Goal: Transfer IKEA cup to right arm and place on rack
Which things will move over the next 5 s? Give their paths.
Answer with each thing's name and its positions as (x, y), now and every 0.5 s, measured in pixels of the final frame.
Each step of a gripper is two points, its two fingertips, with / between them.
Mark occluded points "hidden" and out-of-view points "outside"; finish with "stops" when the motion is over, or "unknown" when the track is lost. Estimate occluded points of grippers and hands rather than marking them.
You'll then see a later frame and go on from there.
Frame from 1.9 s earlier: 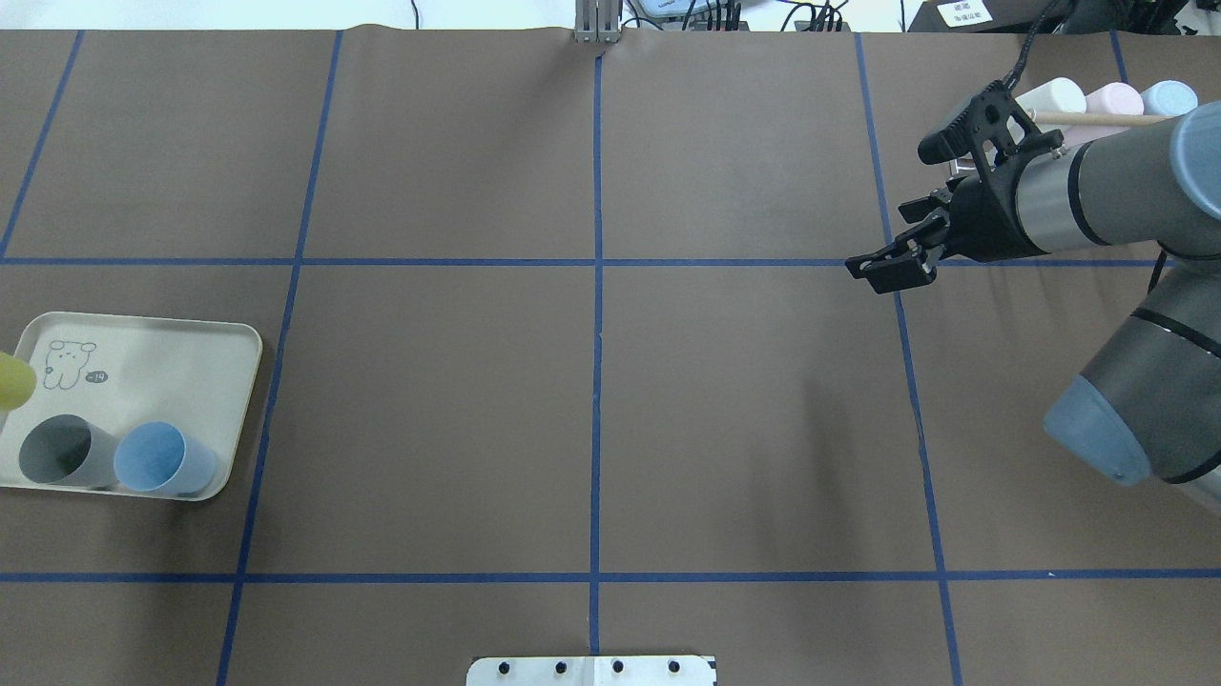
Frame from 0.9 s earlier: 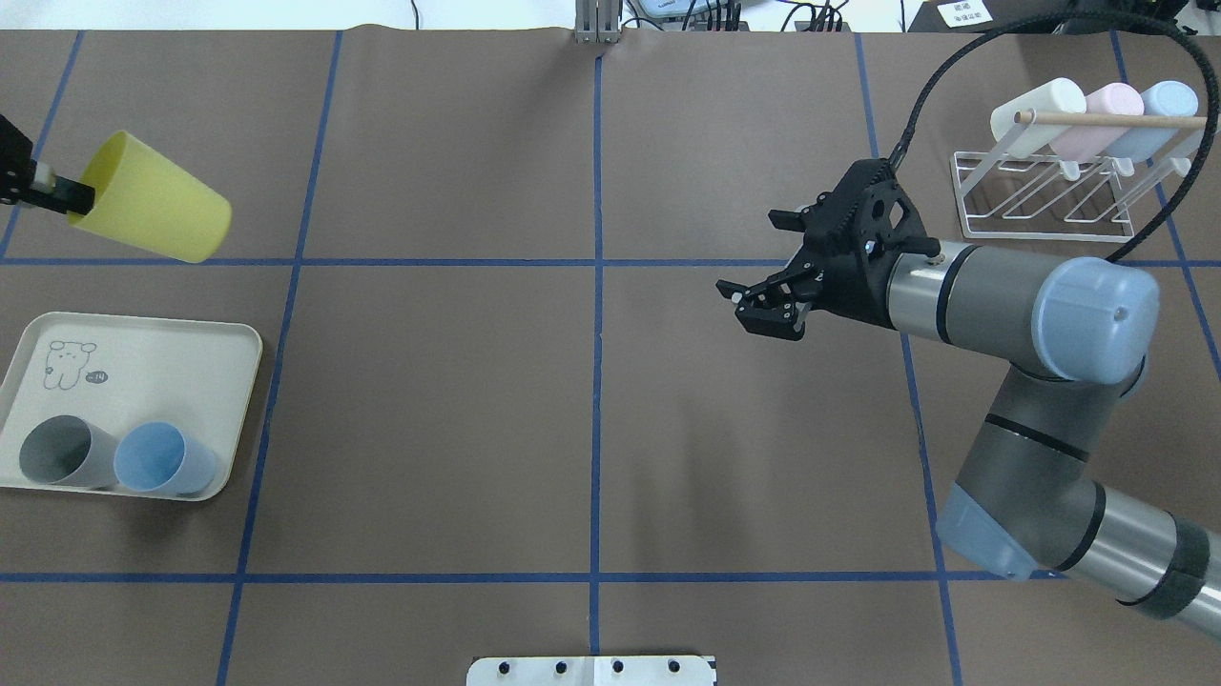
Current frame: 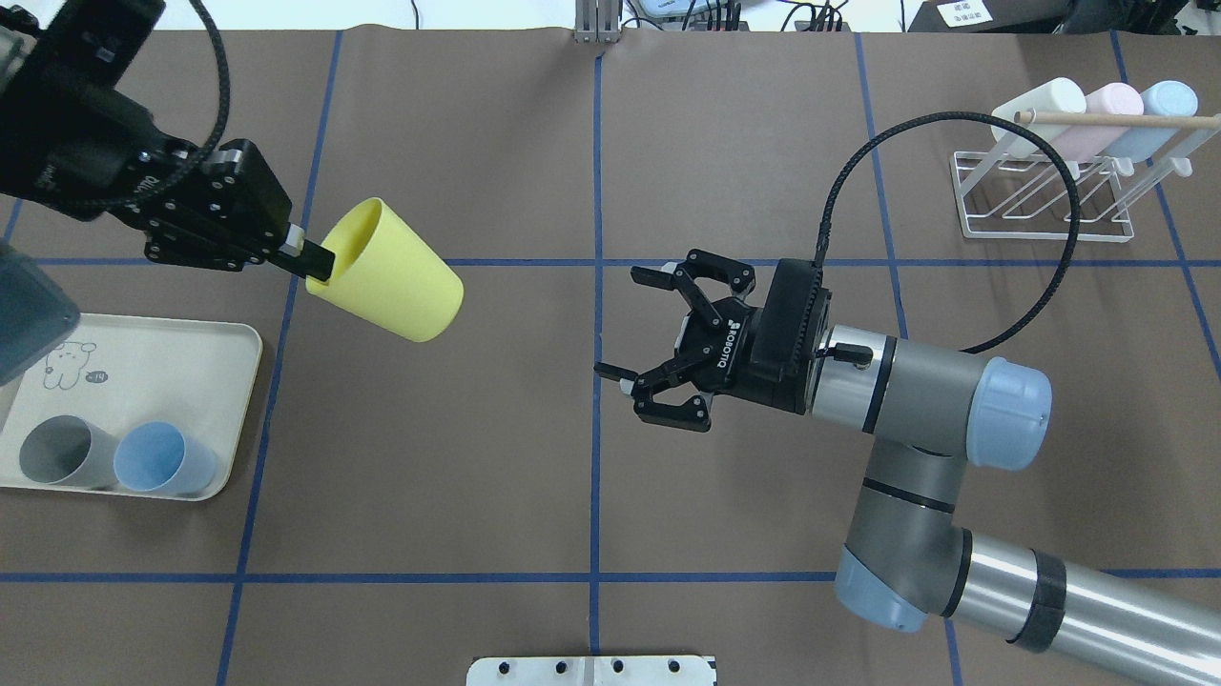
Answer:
yellow cup: (385, 271) (511, 301) (555, 307) (559, 306) (563, 310) (564, 308) (570, 301) (612, 272) (670, 236) (825, 183) (1002, 170)
robot's left gripper: (335, 272)/(337, 271) (470, 316)/(472, 315) (499, 309)/(501, 308) (503, 306)/(504, 305) (509, 310)/(511, 309) (509, 310)/(511, 309) (507, 311)/(515, 307) (447, 296)/(516, 257) (351, 269)/(418, 237) (221, 250)/(288, 242) (101, 239)/(174, 255)
robot's right gripper: (597, 366)/(629, 279) (571, 382)/(604, 292) (557, 388)/(590, 295) (551, 399)/(583, 302) (549, 390)/(583, 294) (551, 365)/(582, 283) (558, 351)/(587, 279) (576, 329)/(604, 261) (657, 283)/(687, 221) (828, 224)/(855, 162) (1033, 204)/(1039, 135)

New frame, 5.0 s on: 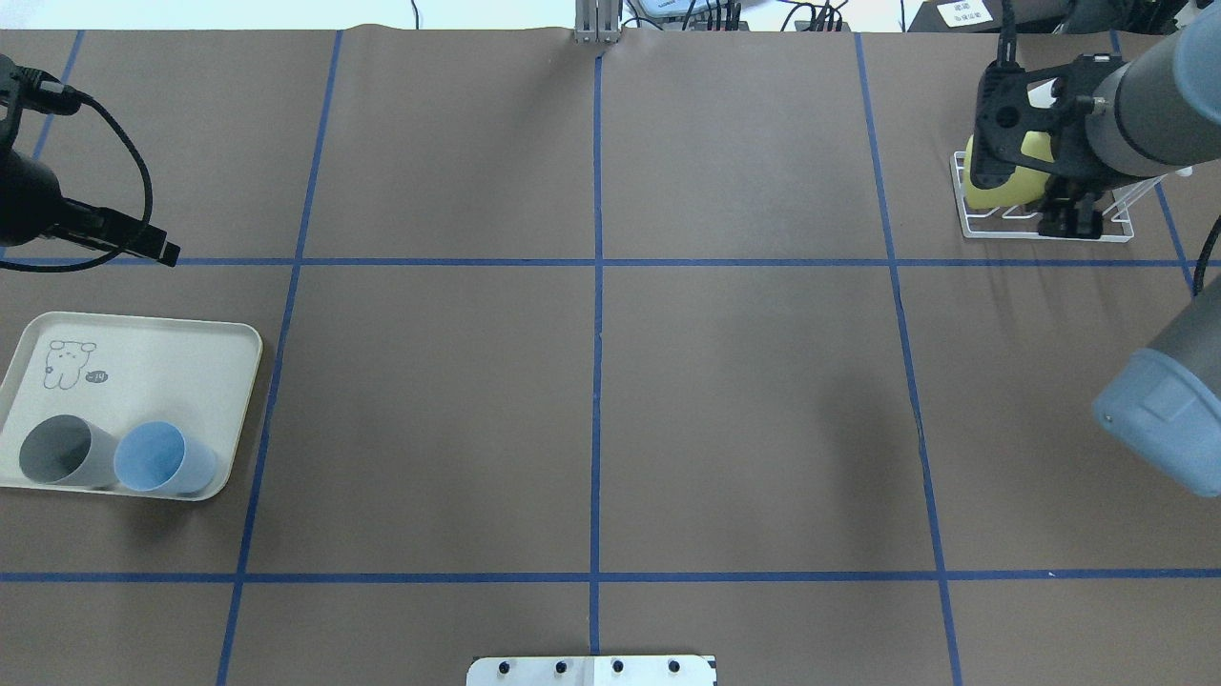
yellow cup: (1009, 170) (1042, 163) (1074, 156) (1083, 161) (1074, 170) (1063, 179) (1053, 187) (1044, 194) hidden hidden hidden
robot's left gripper: (100, 240)/(173, 256) (84, 241)/(157, 260) (83, 241)/(157, 260) (85, 242)/(158, 260) (86, 242)/(159, 260) (86, 242)/(160, 260) (86, 242)/(160, 260) (74, 249)/(148, 268) (37, 273)/(112, 293) outside/(69, 341) outside/(53, 405)
robot's right gripper: (1041, 202)/(1047, 134) (1199, 155)/(1169, 93) (1166, 143)/(1130, 91) (1139, 143)/(1104, 95) (1132, 152)/(1098, 105) (1119, 158)/(1084, 114) (1123, 161)/(1070, 103) (1071, 167)/(1036, 97) (931, 212)/(948, 133) (771, 245)/(822, 185) (728, 268)/(782, 212)

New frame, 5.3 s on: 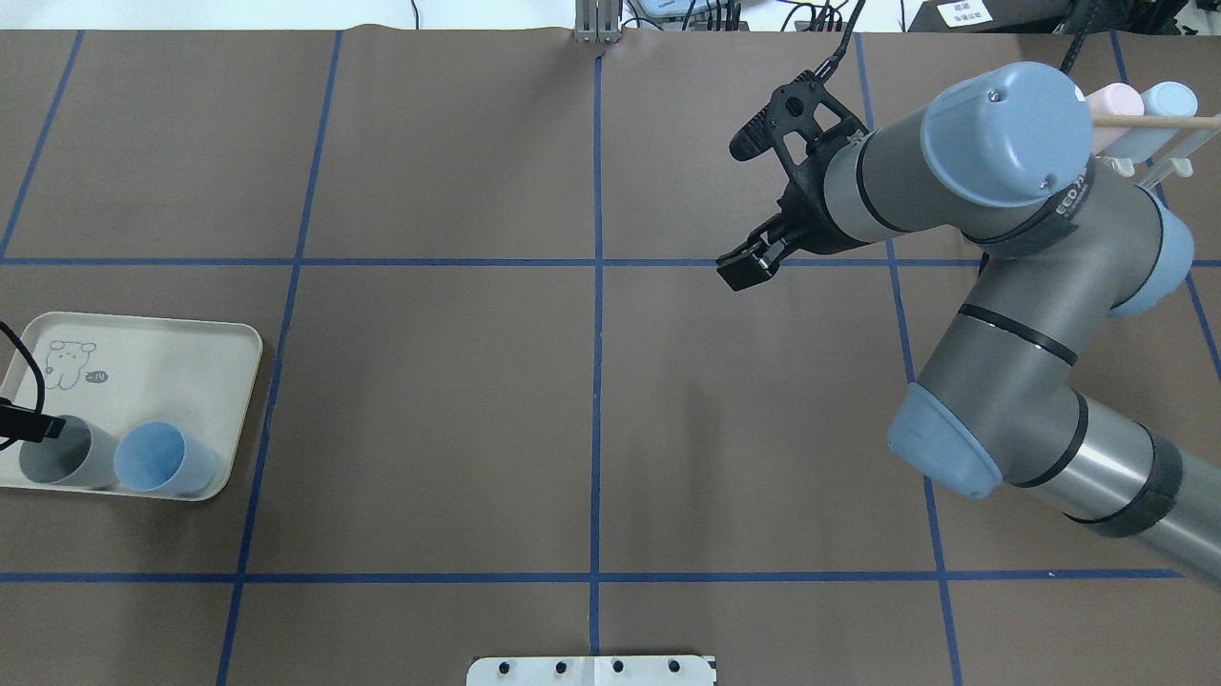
grey cup: (69, 452) (69, 452) (75, 449) (84, 433) (80, 354) (211, 236) (327, 253) (439, 295) (552, 338) (561, 343) (566, 339)
robot's left gripper: outside/(54, 426) outside/(57, 434) (37, 423)/(45, 426) (46, 420)/(48, 420) (32, 340)/(33, 340) (152, 240)/(153, 239) (321, 234)/(323, 232) (450, 305)/(451, 304) (498, 343)/(499, 342) (509, 346)/(511, 345) (515, 343)/(517, 342)
robot's right gripper: (725, 267)/(780, 212) (729, 270)/(783, 214) (730, 270)/(783, 215) (725, 272)/(778, 216) (679, 277)/(731, 217) (630, 304)/(678, 242) (592, 362)/(635, 292) (574, 385)/(616, 309) (568, 393)/(609, 315) (563, 405)/(603, 325) (560, 408)/(600, 327)

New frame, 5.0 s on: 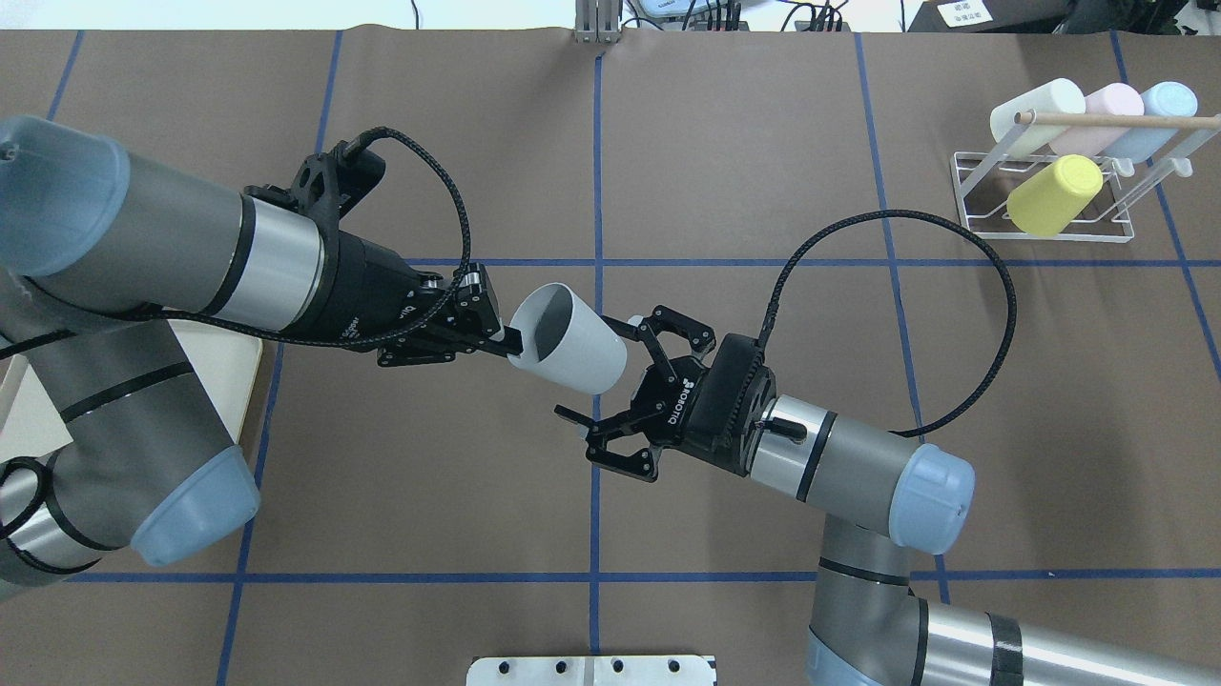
grey cup: (567, 339) (567, 339) (571, 335) (576, 332) (616, 308) (723, 257) hidden hidden hidden hidden hidden
robot's left gripper: (515, 343)/(517, 342) (516, 342)/(518, 341) (521, 339)/(523, 338) (516, 340)/(542, 325) (448, 317)/(514, 280) (328, 284)/(398, 269) (135, 240)/(214, 259) (27, 222)/(107, 257) stops
robot's right gripper: (560, 408)/(600, 326) (558, 405)/(599, 322) (560, 384)/(599, 308) (559, 373)/(591, 311) (594, 351)/(625, 293) (704, 300)/(737, 244) (871, 251)/(898, 189) (1093, 195)/(1094, 127) outside outside outside/(1204, 109)

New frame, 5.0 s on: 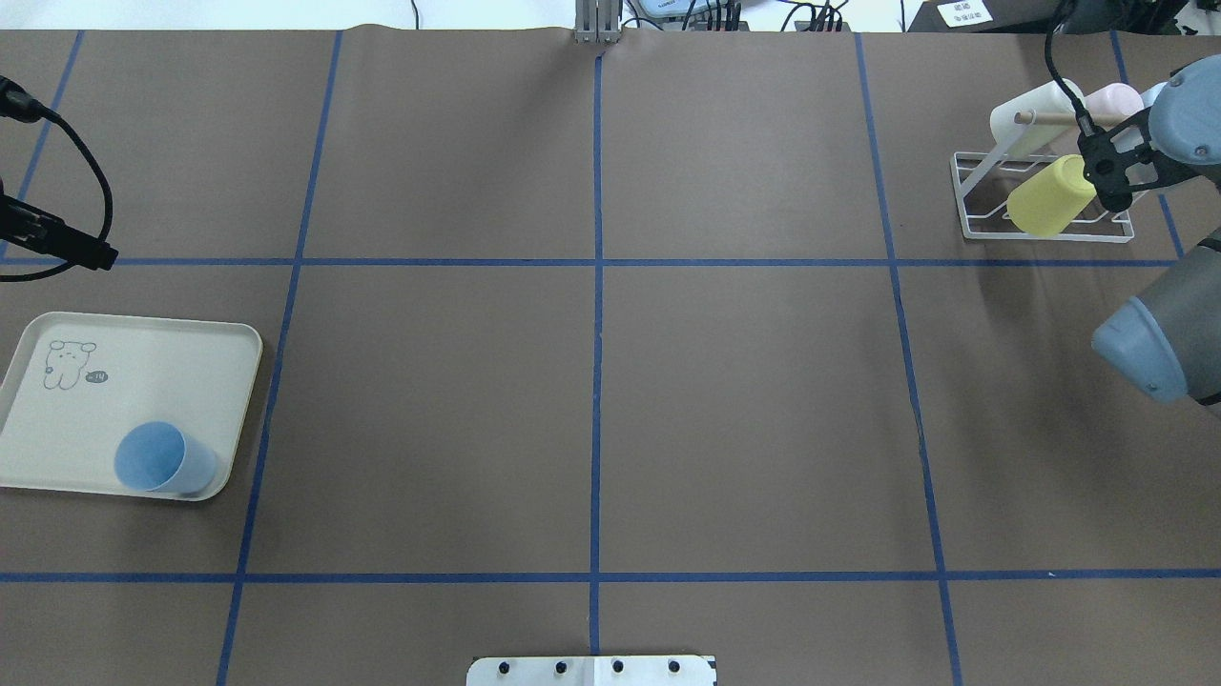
robot's left gripper: (27, 223)/(106, 258) (27, 223)/(106, 258) (29, 225)/(109, 258) (31, 226)/(111, 258) (31, 226)/(111, 258) (31, 227)/(111, 258) (32, 226)/(112, 258) (32, 226)/(112, 257) (43, 248)/(127, 270) (77, 335)/(154, 350) (99, 396)/(174, 409)
robot's right gripper: outside/(1203, 110) (1201, 167)/(1177, 115) (1191, 176)/(1166, 126) (1188, 184)/(1162, 135) (1188, 182)/(1161, 134) (1170, 171)/(1138, 124) (1165, 163)/(1120, 102) (1113, 179)/(1092, 106) (950, 219)/(985, 148) (810, 243)/(862, 188) (787, 246)/(840, 194)

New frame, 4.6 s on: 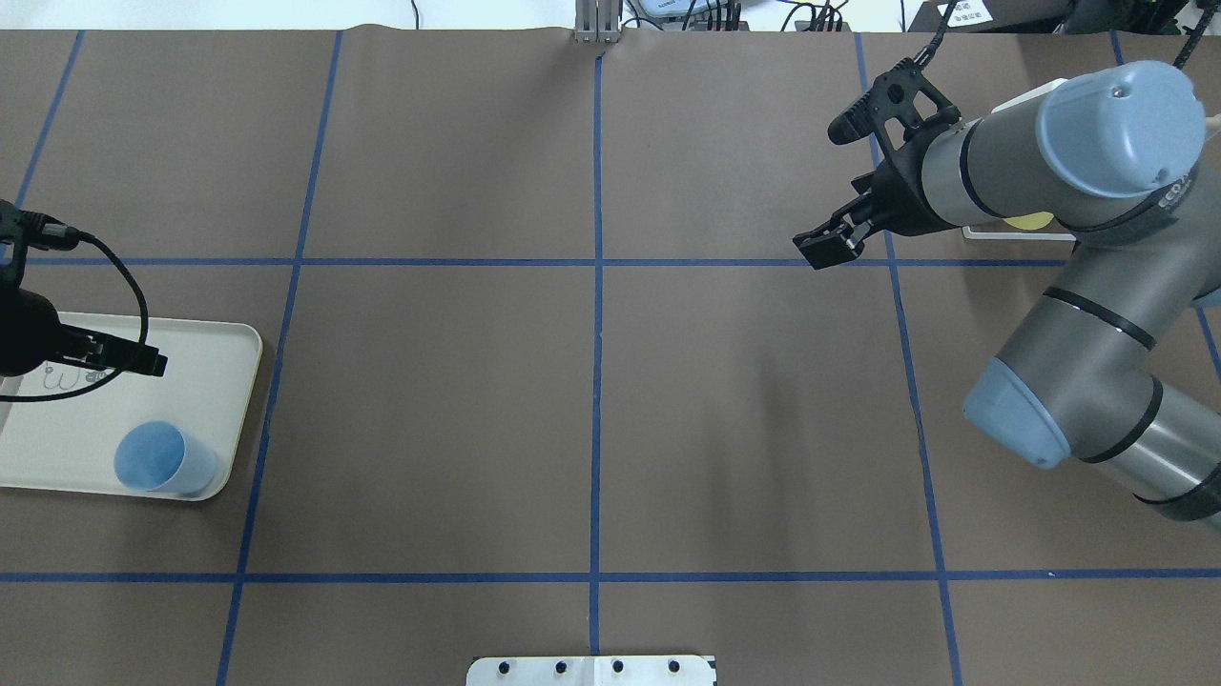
blue cup: (166, 459) (166, 459) (166, 459) (166, 459) (168, 461) (172, 461) (197, 398) (320, 339) (443, 280) (528, 300) (596, 322)
robot's left gripper: (83, 349)/(159, 363) (98, 403)/(173, 417) (71, 432)/(144, 447) (84, 451)/(147, 465) (120, 460)/(140, 464) (130, 457)/(131, 458) (135, 390)/(136, 390) (251, 326)/(253, 325) (388, 291)/(389, 291) (512, 308)/(514, 307) (552, 341)/(554, 340)
robot's right gripper: (801, 245)/(854, 191) (786, 246)/(840, 194) (787, 247)/(840, 195) (789, 249)/(843, 198) (792, 251)/(846, 200) (789, 255)/(842, 204) (768, 278)/(817, 225) (740, 314)/(776, 253) (705, 361)/(728, 289) (659, 397)/(687, 319) (635, 411)/(663, 328)

